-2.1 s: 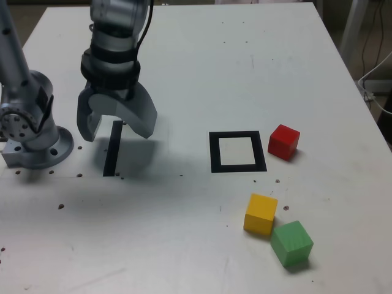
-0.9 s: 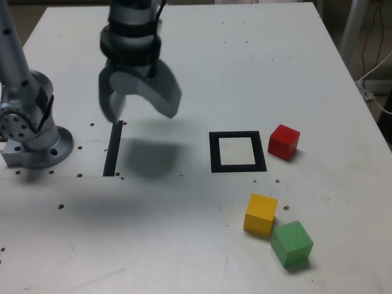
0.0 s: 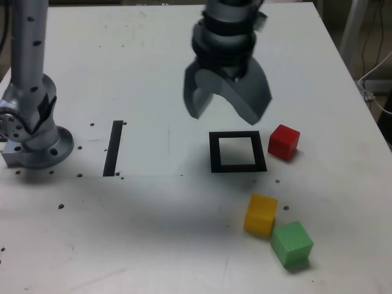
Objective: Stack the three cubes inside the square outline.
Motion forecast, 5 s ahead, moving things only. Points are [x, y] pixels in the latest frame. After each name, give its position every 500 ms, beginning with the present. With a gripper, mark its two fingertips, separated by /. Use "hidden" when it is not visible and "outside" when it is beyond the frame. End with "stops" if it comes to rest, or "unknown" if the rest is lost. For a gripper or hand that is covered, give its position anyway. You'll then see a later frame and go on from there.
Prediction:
red cube: [284, 143] [284, 143] [284, 143] [284, 143] [285, 144] [279, 143] [263, 139] [247, 136] [246, 145] [242, 144] [242, 144]
gripper: [256, 135]/[205, 111] [297, 148]/[245, 122] [307, 171]/[260, 144] [309, 173]/[269, 150] [286, 160]/[271, 151] [283, 160]/[270, 152] [274, 148]/[259, 142] [253, 153]/[237, 150] [251, 162]/[235, 159] [254, 161]/[231, 158] [279, 164]/[226, 156]

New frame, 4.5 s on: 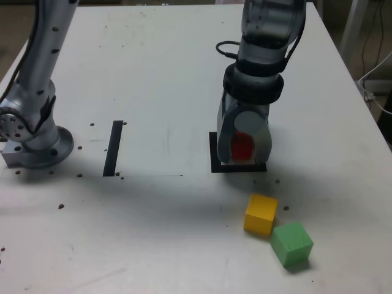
yellow cube: [260, 215] [260, 215] [260, 215] [260, 215] [260, 215] [259, 215] [258, 215] [254, 211] [245, 190] [234, 138] [239, 131]
gripper: [254, 161]/[231, 158] [279, 164]/[226, 156] [281, 135]/[225, 129] [298, 171]/[235, 156] [289, 209]/[229, 188] [286, 222]/[231, 200] [264, 225]/[232, 212] [256, 218]/[240, 212] [250, 197]/[234, 191] [237, 137]/[221, 134] [239, 117]/[223, 114]

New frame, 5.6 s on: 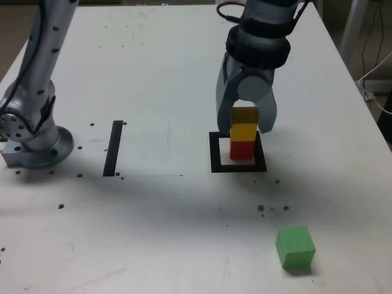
gripper: [246, 131]/[231, 128] [245, 131]/[230, 129] [245, 133]/[230, 130] [279, 140]/[229, 131] [276, 116]/[223, 110] [302, 134]/[239, 121] [308, 193]/[241, 175] [314, 227]/[248, 214] [325, 250]/[263, 237] [299, 255]/[271, 249] [294, 256]/[276, 252]

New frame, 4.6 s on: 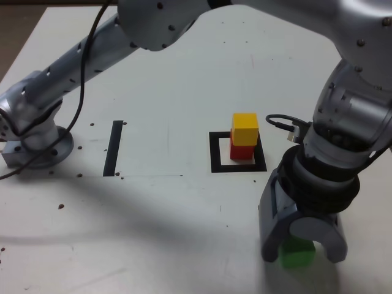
green cube: [296, 247] [295, 247] [281, 228] [251, 152] [239, 108] [245, 102] [248, 105] [249, 108] stops
gripper: [295, 254]/[274, 250] [294, 256]/[275, 252] [284, 239]/[266, 235] [257, 159]/[238, 155] [244, 115]/[226, 112] [251, 110]/[234, 108] [256, 114]/[239, 111] [280, 121]/[236, 113] [286, 120]/[228, 109] [243, 87]/[184, 77] [180, 103]/[125, 91]

